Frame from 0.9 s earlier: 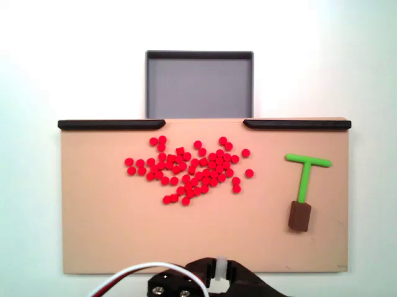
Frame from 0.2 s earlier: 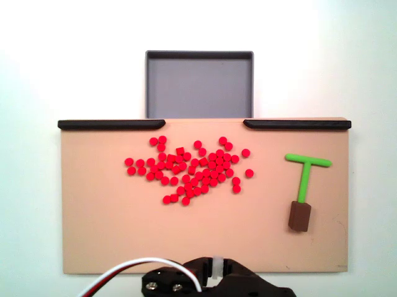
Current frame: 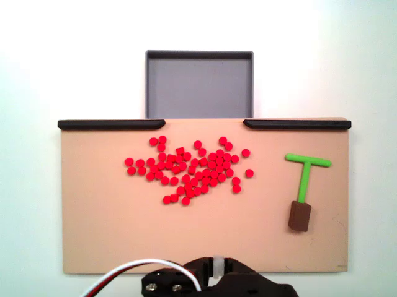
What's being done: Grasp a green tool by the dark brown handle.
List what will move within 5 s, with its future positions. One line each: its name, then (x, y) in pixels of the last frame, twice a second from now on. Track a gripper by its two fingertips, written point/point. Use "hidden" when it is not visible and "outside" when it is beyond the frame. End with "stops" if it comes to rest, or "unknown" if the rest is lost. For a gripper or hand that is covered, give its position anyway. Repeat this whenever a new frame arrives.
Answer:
black robot gripper: (215, 260)/(223, 261) (230, 252)/(238, 253) (257, 241)/(267, 242) (279, 232)/(293, 234) (286, 229)/(310, 232) (286, 225)/(316, 229) (285, 220)/(318, 224) (283, 214)/(319, 219) (286, 214)/(316, 218) (290, 215)/(312, 217) (283, 212)/(303, 215)

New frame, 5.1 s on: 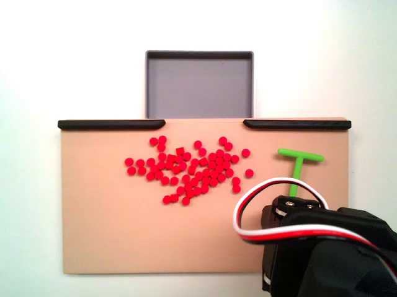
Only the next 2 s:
green T-shaped tool with brown handle: (296, 187) (234, 218) (183, 219) (194, 219) (197, 218)
black robot gripper: (280, 212)/(300, 215) (220, 251)/(241, 252) (172, 249)/(192, 250) (184, 249)/(204, 249) (187, 249)/(207, 249)

